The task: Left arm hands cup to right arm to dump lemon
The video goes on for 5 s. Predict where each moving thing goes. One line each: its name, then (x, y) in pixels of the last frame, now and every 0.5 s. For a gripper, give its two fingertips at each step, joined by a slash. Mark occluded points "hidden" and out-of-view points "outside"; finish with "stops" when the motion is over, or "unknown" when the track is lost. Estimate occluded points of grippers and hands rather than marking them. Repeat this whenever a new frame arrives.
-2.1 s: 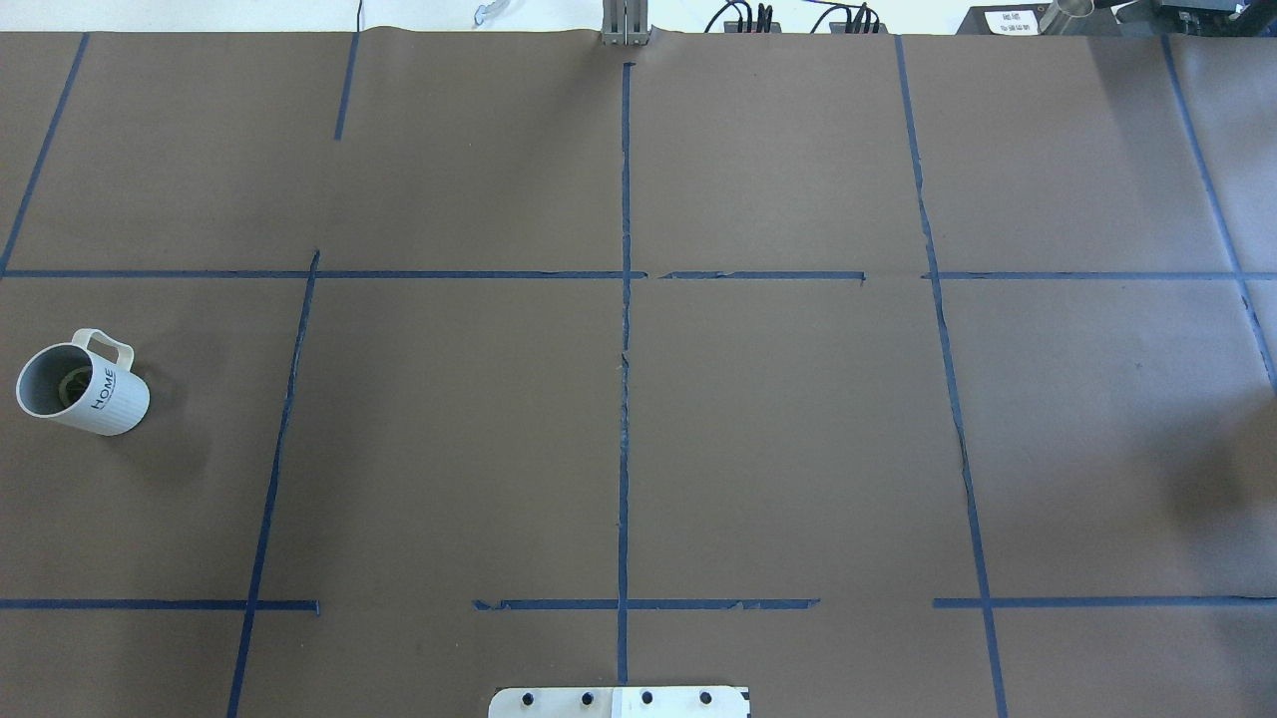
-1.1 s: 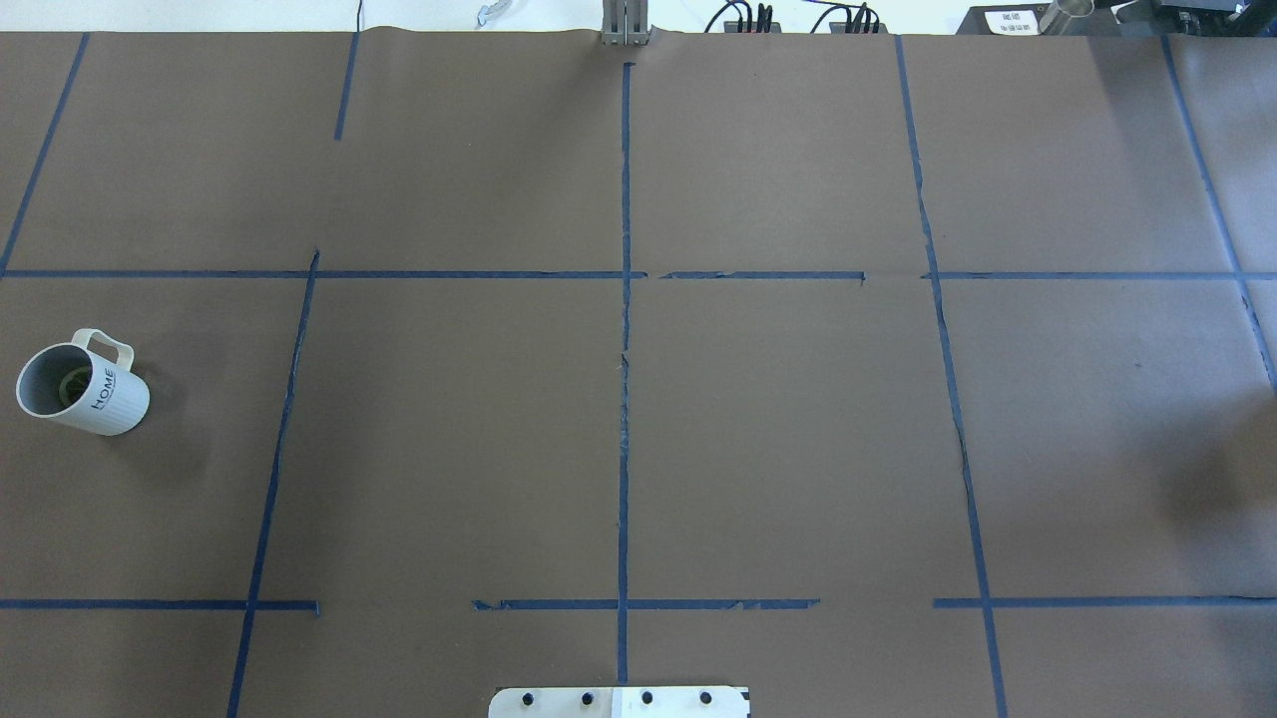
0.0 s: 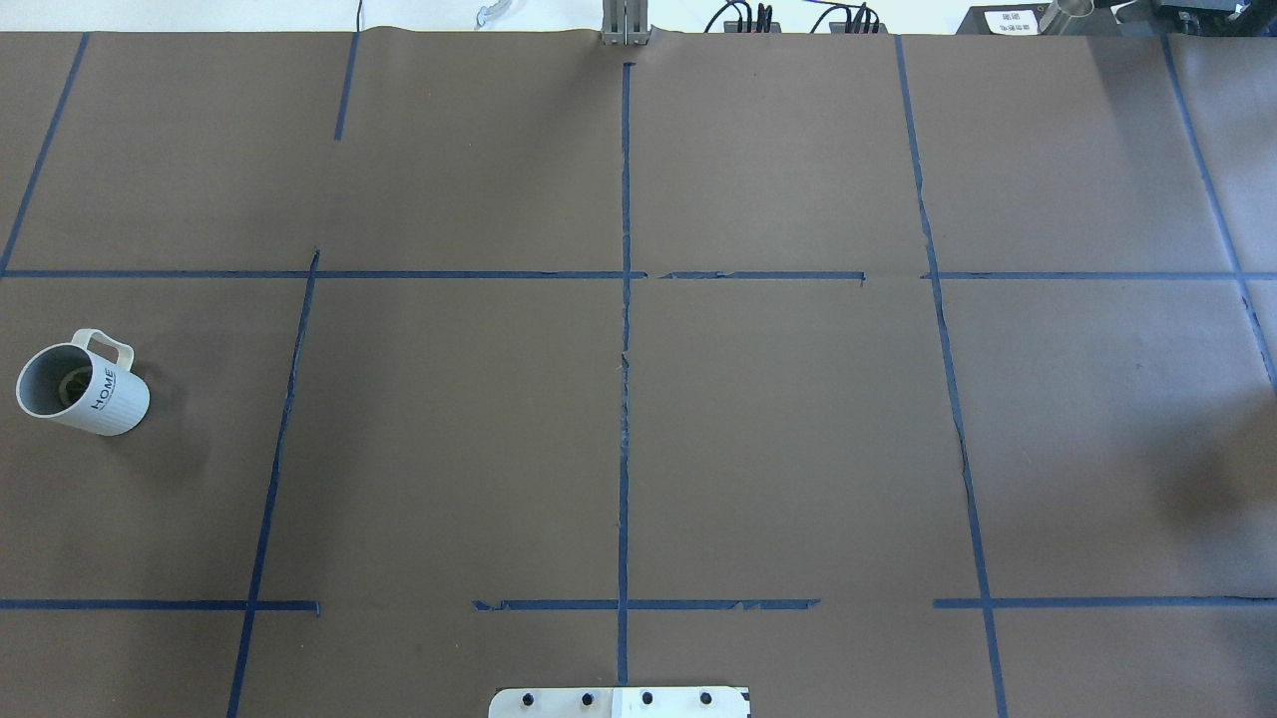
white mug: (84, 387) (84, 387) (85, 386) (94, 381) (103, 376) (195, 294) (330, 243) (464, 192) (571, 150) (605, 161) (640, 182)
robot's left gripper: outside outside outside/(56, 381) (15, 389)/(62, 391) (66, 370)/(70, 370) (151, 293)/(155, 293) (322, 256)/(326, 255) (464, 194)/(468, 193) (525, 155)/(529, 154) (578, 173)/(582, 172) (613, 201)/(617, 199)
robot's right gripper: outside outside outside outside outside (1092, 232)/(1174, 207) (897, 218)/(983, 190) (737, 245)/(823, 209) (654, 248)/(738, 215) (630, 247)/(715, 215) (625, 248)/(711, 218)

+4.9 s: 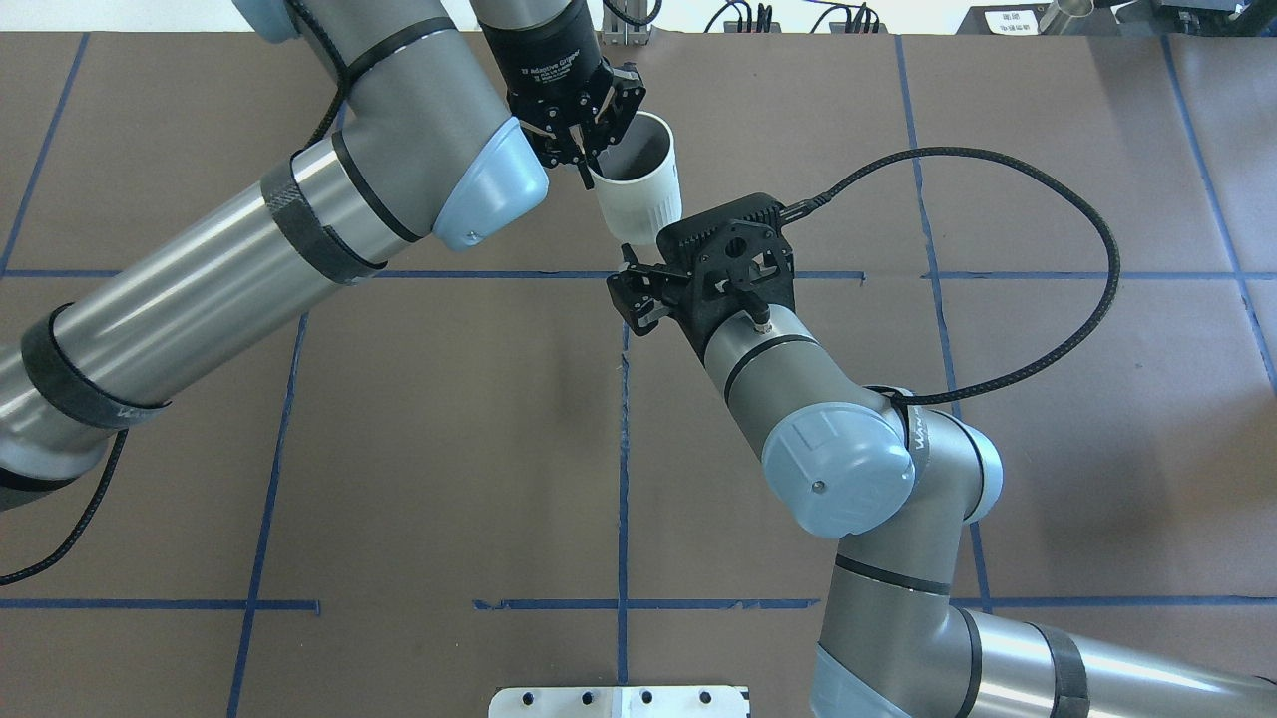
white mug: (636, 179) (660, 197) (669, 207) (673, 212) (676, 223) (680, 234) (678, 235) (679, 236) (693, 243) (864, 241) (1055, 239)
robot's left gripper: (610, 198)/(614, 196) (623, 209)/(627, 208) (625, 211)/(629, 210) (630, 222)/(634, 220) (637, 239)/(642, 237) (639, 246)/(644, 244) (639, 246)/(643, 244) (630, 250)/(656, 241) (551, 257)/(643, 223) (515, 256)/(606, 221) (509, 255)/(601, 220)
robot's right gripper: (625, 248)/(711, 217) (626, 250)/(711, 219) (629, 251)/(713, 220) (632, 250)/(716, 219) (632, 250)/(716, 219) (634, 252)/(717, 220) (638, 249)/(715, 219) (639, 254)/(712, 223) (655, 266)/(727, 235) (820, 260)/(899, 234) (994, 253)/(1077, 241)

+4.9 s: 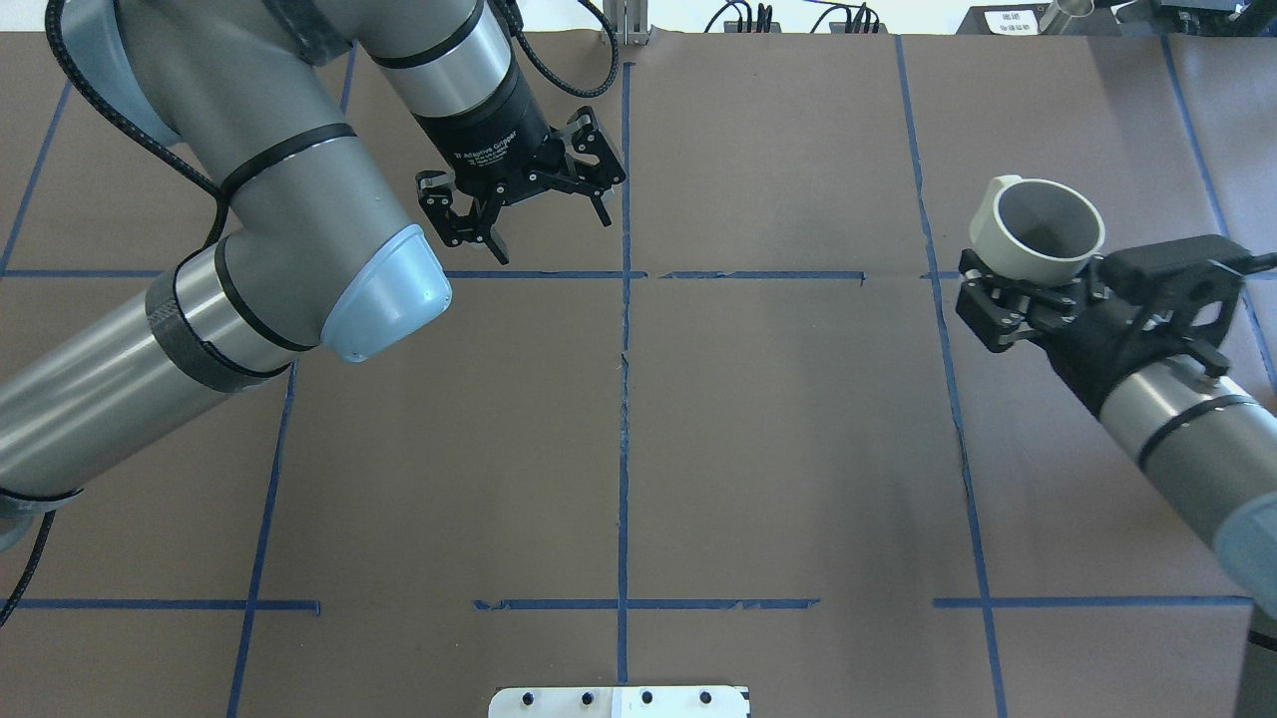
white mug: (1036, 233) (1180, 278) hidden hidden hidden hidden hidden hidden hidden hidden hidden
robot's right gripper: (969, 251)/(1053, 237) (1133, 277)/(1212, 272) outside outside outside outside outside outside outside outside outside

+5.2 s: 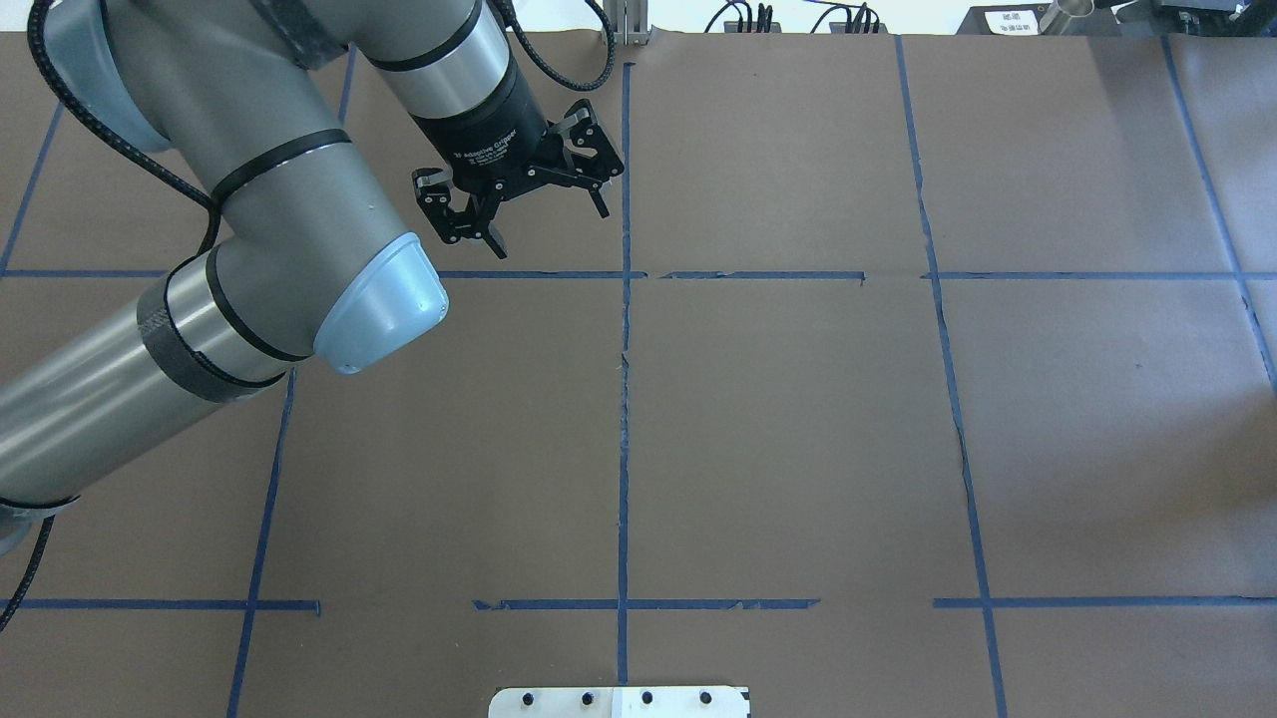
white mug: hidden hidden (1140, 114) (961, 129) (819, 176) (792, 192) (764, 208) (739, 223) stops
robot's left gripper: (508, 249)/(599, 211) (509, 249)/(601, 212) (509, 247)/(600, 209) (514, 231)/(605, 195) (563, 190)/(652, 154) (616, 174)/(707, 142) (645, 203)/(734, 175) (659, 228)/(740, 204) (657, 241)/(732, 220) (675, 242)/(714, 231) (689, 238)/(698, 235)
robot's right gripper: outside outside (1133, 59)/(1124, 130) (907, 106)/(953, 144) (748, 191)/(818, 196) (694, 218)/(767, 210) (699, 219)/(772, 209) (696, 229)/(769, 219) (684, 228)/(759, 218) stops

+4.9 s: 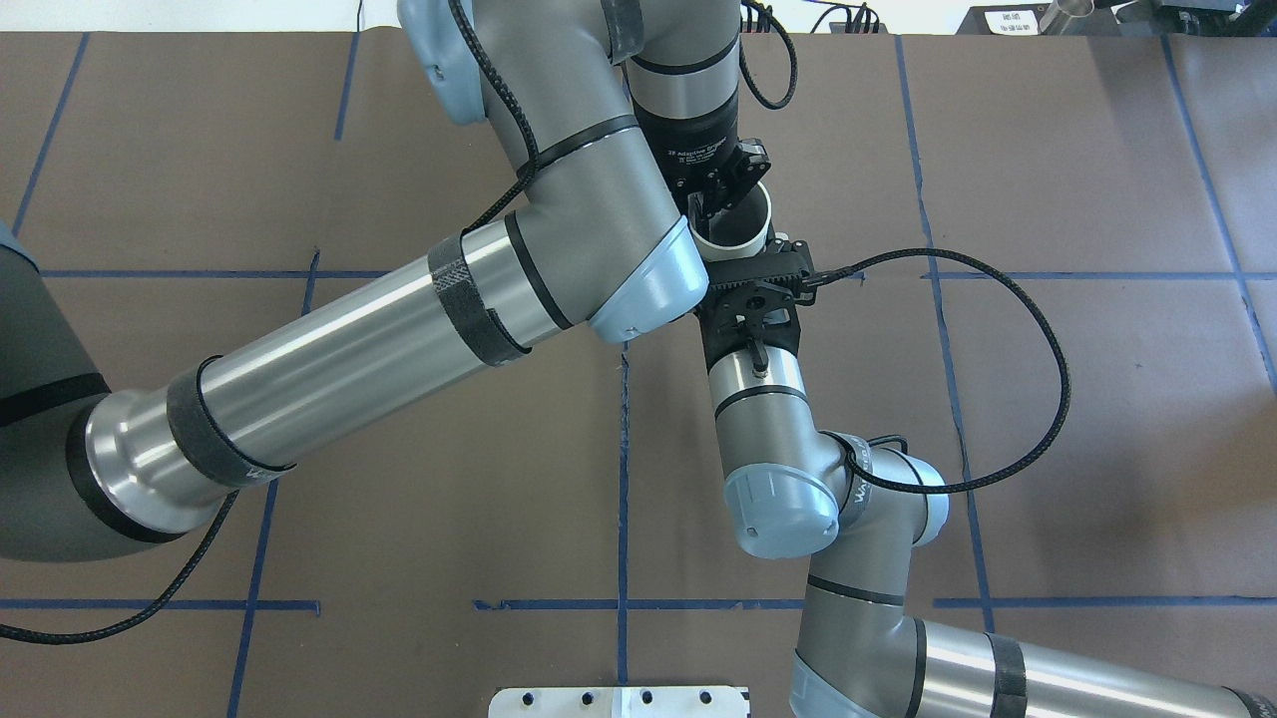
white mug: (732, 229) (735, 230) (714, 225) (647, 208) (561, 198) (341, 253) (115, 333) (114, 342) (112, 351) stops
robot's left gripper: (688, 238)/(699, 235) (692, 237)/(697, 236) (692, 224)/(697, 223) (640, 182)/(643, 181) (462, 213)/(466, 212) (214, 267)/(218, 267) (50, 341)/(54, 341) (49, 348)/(53, 347) (60, 360)/(67, 359) (23, 346)/(77, 333) outside
robot's right gripper: (682, 224)/(758, 214) (678, 248)/(762, 236) (686, 286)/(765, 272) (679, 291)/(759, 277) (735, 280)/(812, 264) (832, 272)/(907, 256) (965, 244)/(1038, 240) (1112, 210)/(1186, 220) (1137, 210)/(1211, 221) (1152, 215)/(1228, 227) (1257, 267)/outside

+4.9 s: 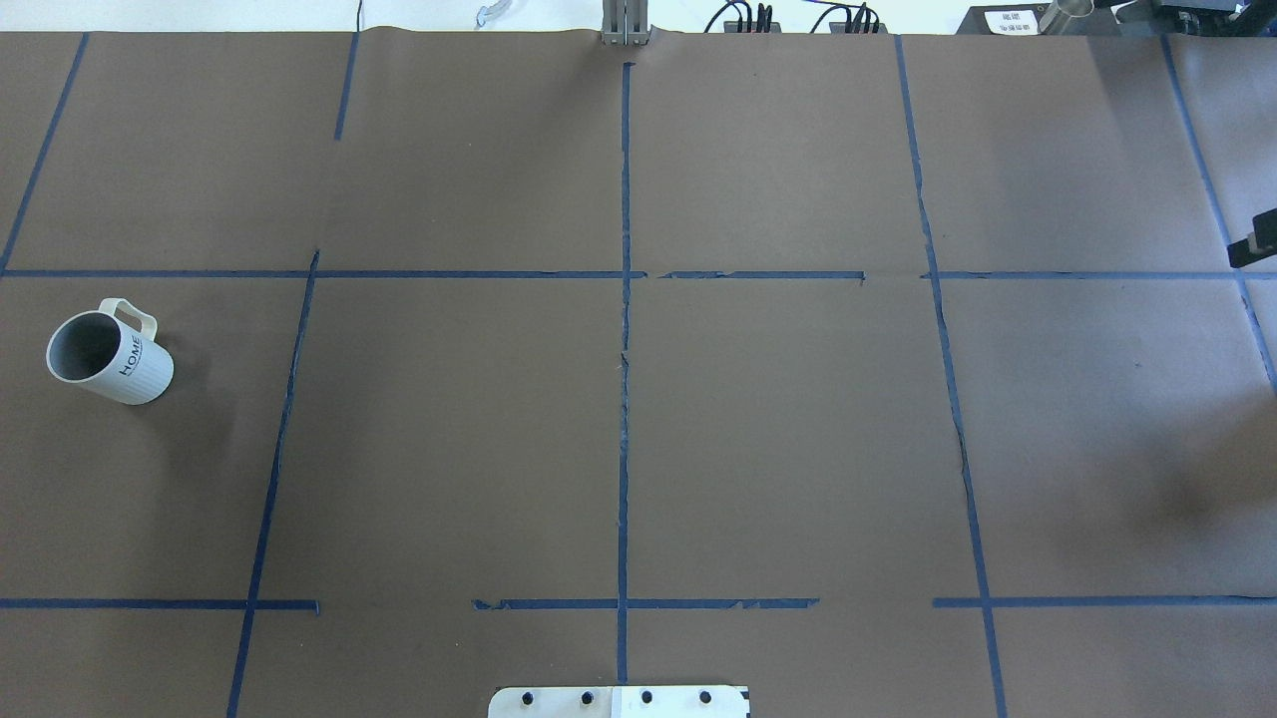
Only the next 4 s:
robot's right gripper: (1237, 256)/outside outside outside outside outside outside outside outside outside

